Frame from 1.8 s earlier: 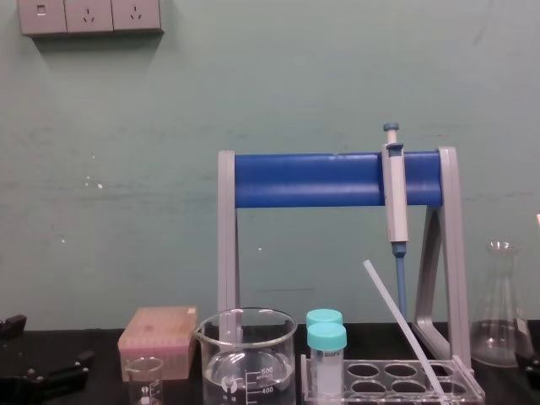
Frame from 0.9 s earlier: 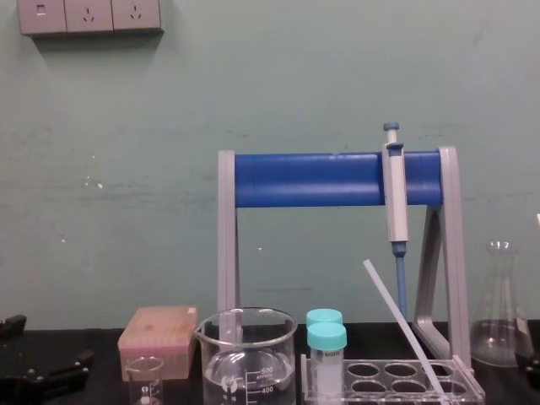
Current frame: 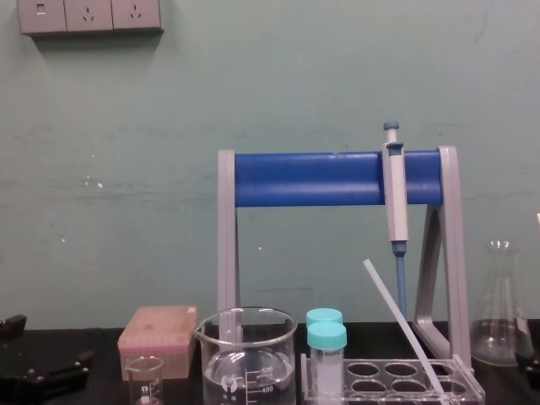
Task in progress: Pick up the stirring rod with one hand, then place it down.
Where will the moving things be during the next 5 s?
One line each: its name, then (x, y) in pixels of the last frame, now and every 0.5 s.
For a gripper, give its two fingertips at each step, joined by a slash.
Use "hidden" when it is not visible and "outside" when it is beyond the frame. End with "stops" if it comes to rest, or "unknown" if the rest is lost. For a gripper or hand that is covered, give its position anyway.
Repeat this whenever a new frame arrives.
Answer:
right black gripper: (520, 360)/(538, 322) (520, 360)/(538, 322) (513, 348)/(538, 310) (464, 319)/(516, 278) (432, 302)/(478, 269) (400, 284)/(440, 261) (378, 294)/(414, 276) (363, 310)/(396, 297) (359, 325)/(394, 311) (361, 322)/(390, 312) (370, 319)/(384, 313)

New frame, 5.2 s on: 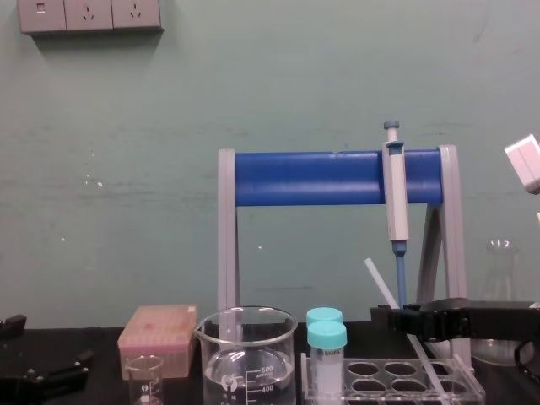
white stirring rod: (417, 348) (418, 347) (410, 302) (403, 183) (424, 201) (444, 219) (461, 233) stops
right black gripper: (375, 317)/(381, 314) (377, 316)/(382, 314) (374, 261)/(379, 258) (375, 140)/(381, 135) (395, 159)/(402, 154) (416, 178)/(424, 172) (432, 193)/(440, 187) stops

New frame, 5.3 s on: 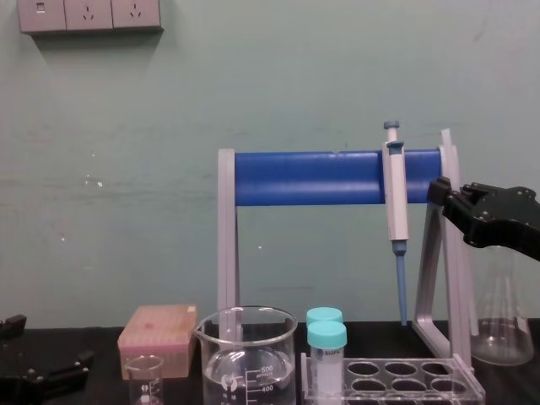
white stirring rod: (461, 233) (460, 233) (459, 232) (449, 234) (439, 252) (431, 279) (420, 304) (418, 330) (419, 342) (418, 343) (416, 345)
right black gripper: (431, 192)/(440, 186) (430, 192)/(439, 186) (430, 192)/(438, 186) (418, 193)/(426, 187) (406, 208)/(414, 202) (398, 234)/(406, 228) (387, 262)/(394, 256) (383, 291)/(390, 286) (383, 306)/(390, 300) (380, 308)/(391, 299) (371, 313)/(395, 294)

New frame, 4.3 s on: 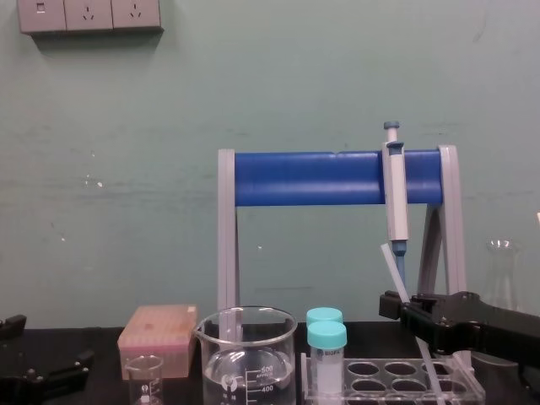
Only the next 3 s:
right black gripper: (383, 306)/(390, 300) (375, 311)/(393, 296) (366, 315)/(397, 291) (392, 275)/(431, 251) (439, 223)/(490, 201) (459, 267)/(511, 248) (466, 307)/(519, 290)

